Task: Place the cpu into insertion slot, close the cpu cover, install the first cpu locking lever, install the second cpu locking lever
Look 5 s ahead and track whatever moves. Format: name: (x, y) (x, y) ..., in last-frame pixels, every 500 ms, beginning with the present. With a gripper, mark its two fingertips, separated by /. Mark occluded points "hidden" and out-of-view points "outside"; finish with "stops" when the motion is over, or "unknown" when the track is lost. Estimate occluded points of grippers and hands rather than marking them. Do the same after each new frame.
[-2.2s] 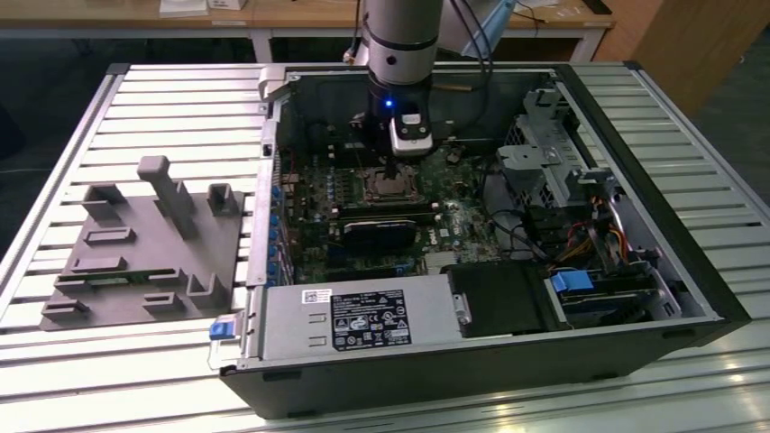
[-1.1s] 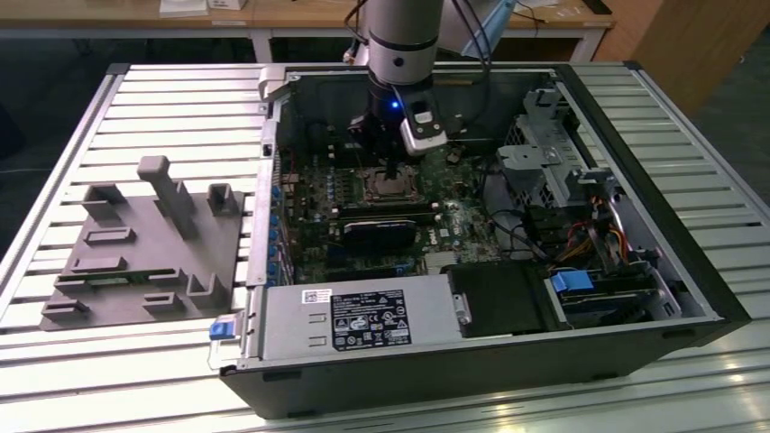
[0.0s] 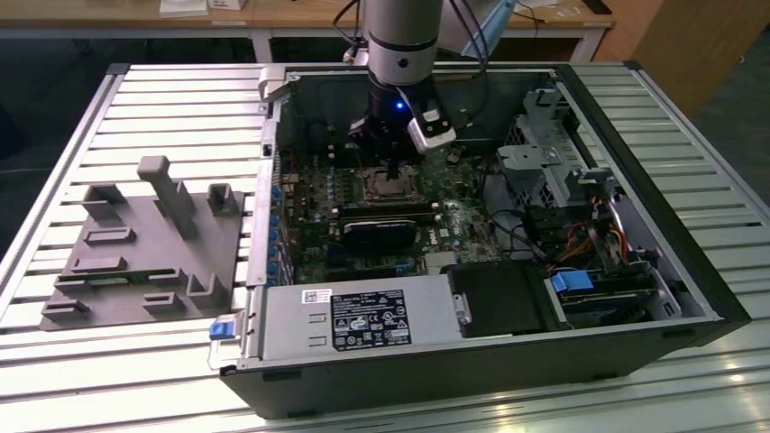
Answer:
gripper: (394, 175)/(394, 175) (394, 175)/(394, 175) (394, 172)/(394, 172) (395, 168)/(395, 168) (395, 167)/(395, 167) (395, 167)/(395, 167) (395, 167)/(395, 167) (392, 167)/(392, 167) (386, 167)/(386, 167) (378, 168)/(378, 168) (370, 168)/(370, 168)

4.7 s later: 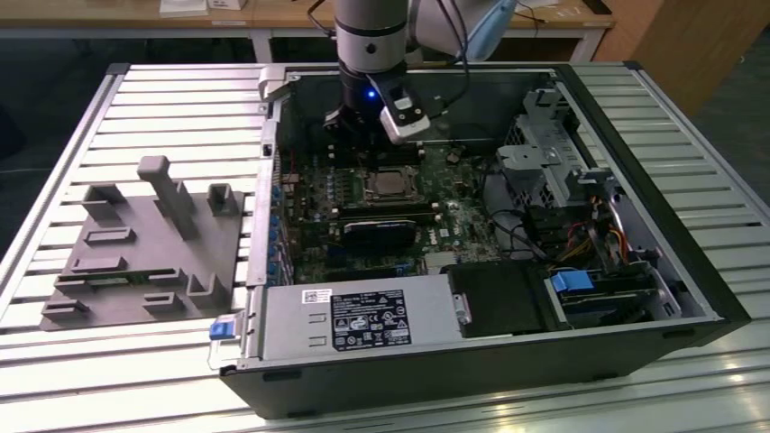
gripper: (375, 168)/(375, 168) (367, 168)/(367, 168) (359, 168)/(359, 168) (354, 169)/(354, 169) (354, 169)/(353, 169) (353, 168)/(353, 168) (353, 165)/(353, 165) (353, 161)/(353, 161) (353, 158)/(353, 158) (352, 156)/(352, 156) (349, 153)/(349, 153)

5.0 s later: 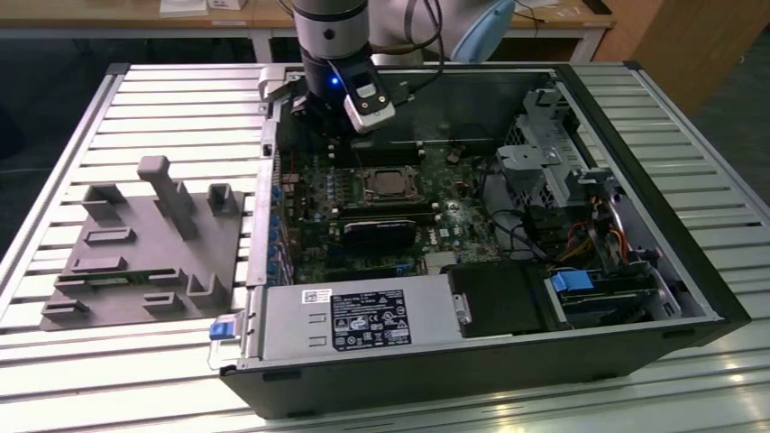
metal CPU locking lever: (354, 154) (354, 154) (355, 153) (356, 153) (357, 152) (359, 152) (361, 151) (363, 151) (370, 153) (384, 159) (384, 159)
gripper: (349, 153)/(349, 153) (348, 149)/(347, 149) (346, 145)/(346, 145) (345, 142)/(345, 142) (347, 141)/(347, 141) (352, 141)/(352, 141) (355, 140)/(354, 141) (359, 140)/(359, 140) (362, 140)/(362, 140) (364, 141)/(364, 141) (372, 141)/(372, 141)

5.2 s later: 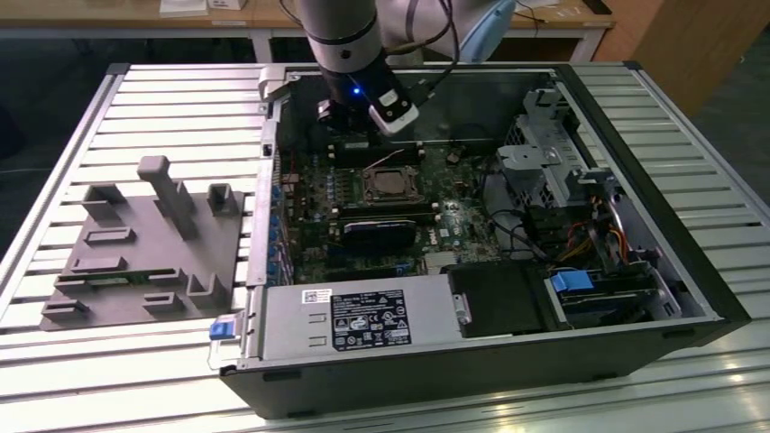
gripper: (376, 141)/(376, 141) (383, 141)/(383, 141) (386, 141)/(386, 141) (386, 141)/(386, 141) (387, 143)/(387, 143) (389, 146)/(389, 146) stops

